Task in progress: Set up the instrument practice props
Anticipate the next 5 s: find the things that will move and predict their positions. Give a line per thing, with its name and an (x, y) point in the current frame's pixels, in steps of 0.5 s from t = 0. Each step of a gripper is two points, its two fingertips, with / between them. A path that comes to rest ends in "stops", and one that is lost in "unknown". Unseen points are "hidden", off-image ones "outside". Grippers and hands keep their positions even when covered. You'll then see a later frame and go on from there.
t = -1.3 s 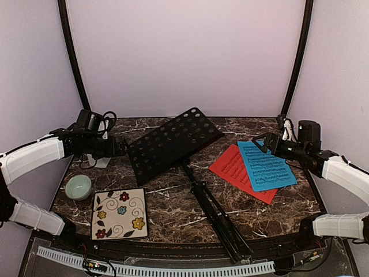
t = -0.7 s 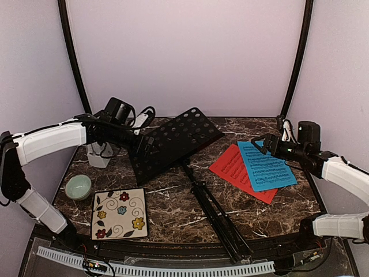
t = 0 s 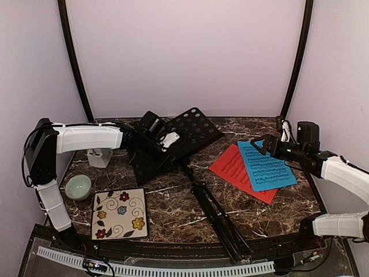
black perforated music stand: (184, 166) (184, 162) (183, 157) (183, 152) (202, 115) (209, 90) (211, 76) (218, 79) (222, 81) (222, 81) (219, 80)
robot's left gripper: (169, 160)/(177, 169) (174, 163)/(177, 168) (174, 163)/(174, 164) (172, 147)/(172, 148) (185, 111)/(185, 112) (199, 92)/(199, 92) (192, 86)/(192, 87) (196, 90)/(196, 91) stops
robot's right gripper: (252, 142)/(264, 146) (251, 143)/(263, 148) (251, 145)/(263, 149) (252, 149)/(263, 153) (252, 150)/(260, 152) (244, 143)/(248, 143) (229, 121)/(230, 118) (216, 123)/(215, 118) (213, 122)/(211, 118) (212, 118)/(209, 113) (206, 116)/(205, 113)

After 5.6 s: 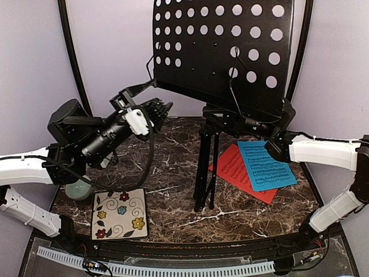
black perforated music stand: (219, 80) (218, 79) (219, 78) (220, 78) (221, 78) (222, 78) (220, 79) (214, 79) (209, 80) (207, 82) (202, 82)
robot's left gripper: (155, 79)/(171, 102) (169, 143)/(181, 159) (191, 164)/(202, 175) (200, 155)/(205, 160) (202, 155)/(206, 158) (199, 151)/(202, 153) (194, 146)/(197, 148) (192, 147)/(195, 150) (177, 171)/(185, 183) (178, 174)/(181, 177) (172, 167)/(175, 170)
robot's right gripper: (204, 113)/(204, 111) (205, 110)/(206, 108) (206, 109)/(207, 107) (207, 109)/(208, 107) (208, 108)/(209, 106) (207, 106)/(208, 104) (205, 100)/(207, 98) (202, 103)/(204, 101) (200, 103)/(202, 101) (198, 102)/(200, 100) (198, 98)/(200, 95)

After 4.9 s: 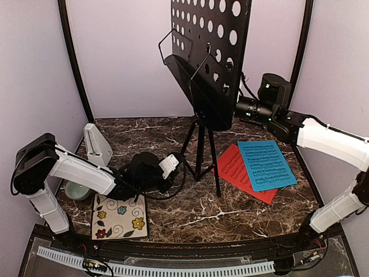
black perforated music stand: (203, 83) (199, 81) (196, 80) (195, 80) (195, 80) (193, 78) stops
robot's left gripper: (174, 169)/(177, 172) (162, 162)/(165, 165) (159, 162)/(161, 165) (157, 159)/(165, 172) (169, 139)/(177, 151) (174, 145)/(176, 148) (170, 149)/(172, 152) (168, 149)/(170, 152) (168, 149)/(170, 152) (165, 146)/(175, 159) (173, 123)/(182, 136)
robot's right gripper: (198, 99)/(200, 96) (192, 91)/(195, 88) (193, 90)/(195, 87) (193, 90)/(195, 88) (193, 89)/(195, 87) (191, 87)/(193, 85) (186, 82)/(188, 80) (186, 83)/(189, 80) (191, 78)/(198, 71) (196, 83)/(206, 71) (205, 99)/(214, 87)

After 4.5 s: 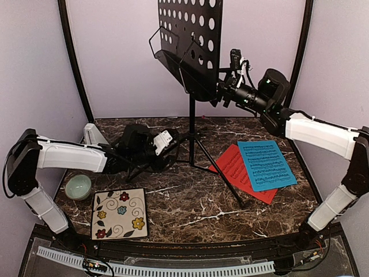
black perforated music stand: (190, 78) (190, 78) (190, 78) (190, 78) (192, 78) (196, 71) (195, 68) (192, 66) (188, 64) (185, 61) (179, 60)
blue sheet music: (266, 165) (266, 165) (266, 165) (266, 165) (266, 165) (266, 164) (269, 158) (270, 153) (271, 151) (273, 148) (274, 148)
red sheet music: (248, 173) (248, 173) (248, 173) (248, 173) (248, 173) (248, 171) (252, 164) (254, 158) (253, 153) (254, 147) (255, 145)
robot's left gripper: (165, 144)/(175, 158) (174, 122)/(183, 133) (193, 119)/(198, 128) (203, 117)/(204, 122) (203, 116)/(204, 119) (202, 107)/(204, 110) (199, 104)/(201, 106) (196, 102)/(199, 105) (191, 99)/(194, 101) (188, 93)/(192, 95) (181, 92)/(184, 93)
robot's right gripper: (196, 84)/(207, 72) (206, 100)/(216, 88) (225, 103)/(234, 91) (231, 101)/(240, 90) (231, 102)/(240, 91) (231, 102)/(240, 91) (230, 103)/(240, 92) (230, 103)/(241, 92) (232, 104)/(242, 93) stops

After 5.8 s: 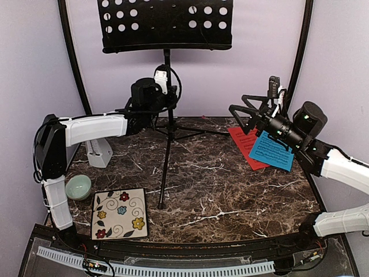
black perforated music stand: (167, 60) (170, 63) (165, 64) (161, 63) (157, 62) (154, 61) (154, 61) (159, 61) (165, 61) (168, 64) (170, 65)
blue sheet music: (273, 148) (272, 148) (268, 146) (264, 146) (263, 145) (263, 145) (267, 146) (264, 150) (261, 155) stops
red sheet music: (254, 145) (253, 145) (248, 145) (245, 143) (244, 143) (245, 143) (249, 145) (248, 154) (246, 162) stops
robot's left gripper: (172, 87)/(177, 87) (174, 90)/(179, 91) (166, 94)/(171, 94) (165, 92)/(170, 93) (164, 91)/(169, 91) (162, 88)/(167, 88) (162, 89)/(167, 89) (162, 88)/(167, 89) (171, 89)/(175, 90) (174, 96)/(178, 97) (178, 99)/(182, 99)
robot's right gripper: (231, 107)/(243, 97) (231, 109)/(243, 99) (230, 110)/(243, 101) (234, 129)/(242, 128) (230, 135)/(233, 135) (237, 145)/(238, 145) (245, 150)/(246, 150) (245, 159)/(246, 159) (247, 170)/(248, 170) (246, 172)/(247, 172) (243, 169)/(245, 169)

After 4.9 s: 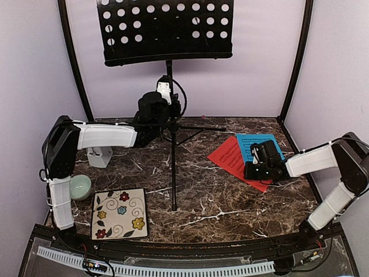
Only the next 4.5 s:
black perforated music stand: (168, 65) (177, 67) stops
blue sheet music: (261, 156) (262, 156) (262, 156) (260, 158) (257, 165) (253, 175) (253, 175) (253, 174) (255, 169) (258, 161)
red sheet music: (246, 163) (246, 163) (246, 163) (244, 163) (238, 169) (232, 177) stops
robot's left gripper: (174, 97)/(179, 97) (180, 104)/(192, 105) (169, 106)/(189, 107) (169, 127)/(187, 132) (190, 153)/(206, 164) (224, 170)/(236, 181) (232, 177)/(243, 186) (230, 179)/(241, 186) (230, 179)/(241, 186) (223, 148)/(236, 161)
robot's right gripper: (244, 171)/(245, 171) (238, 149)/(244, 150) (247, 147)/(258, 149) (243, 166)/(254, 169) (224, 184)/(234, 187) (260, 169)/(274, 181) (273, 185)/(286, 200) (269, 181)/(274, 190) (273, 181)/(273, 181) (271, 153)/(271, 153)

